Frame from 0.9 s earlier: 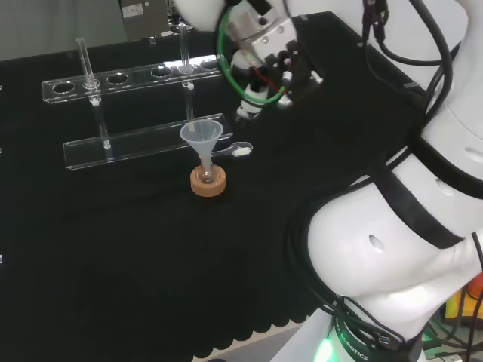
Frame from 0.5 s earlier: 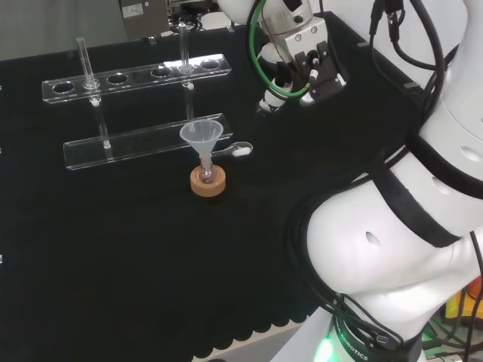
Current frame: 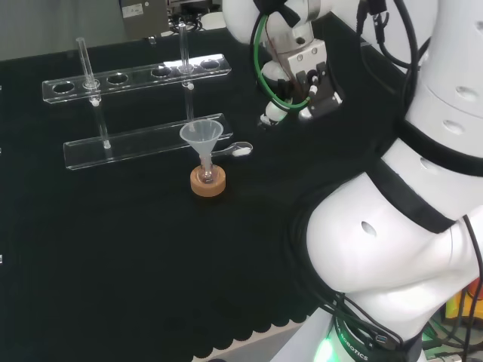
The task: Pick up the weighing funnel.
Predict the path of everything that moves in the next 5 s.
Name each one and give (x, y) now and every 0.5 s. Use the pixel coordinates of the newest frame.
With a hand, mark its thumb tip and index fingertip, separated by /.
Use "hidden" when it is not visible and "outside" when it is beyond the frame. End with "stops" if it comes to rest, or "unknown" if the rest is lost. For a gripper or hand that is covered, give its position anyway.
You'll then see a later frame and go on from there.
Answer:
five-fingered robot hand: (261, 124)/(302, 118) (257, 140)/(296, 132) (251, 146)/(289, 138) (246, 152)/(282, 145) (242, 157)/(277, 150) (239, 160)/(274, 152) (237, 162)/(270, 154) (236, 163)/(266, 154) (236, 163)/(262, 153) (236, 163)/(258, 152) (236, 160)/(251, 149)

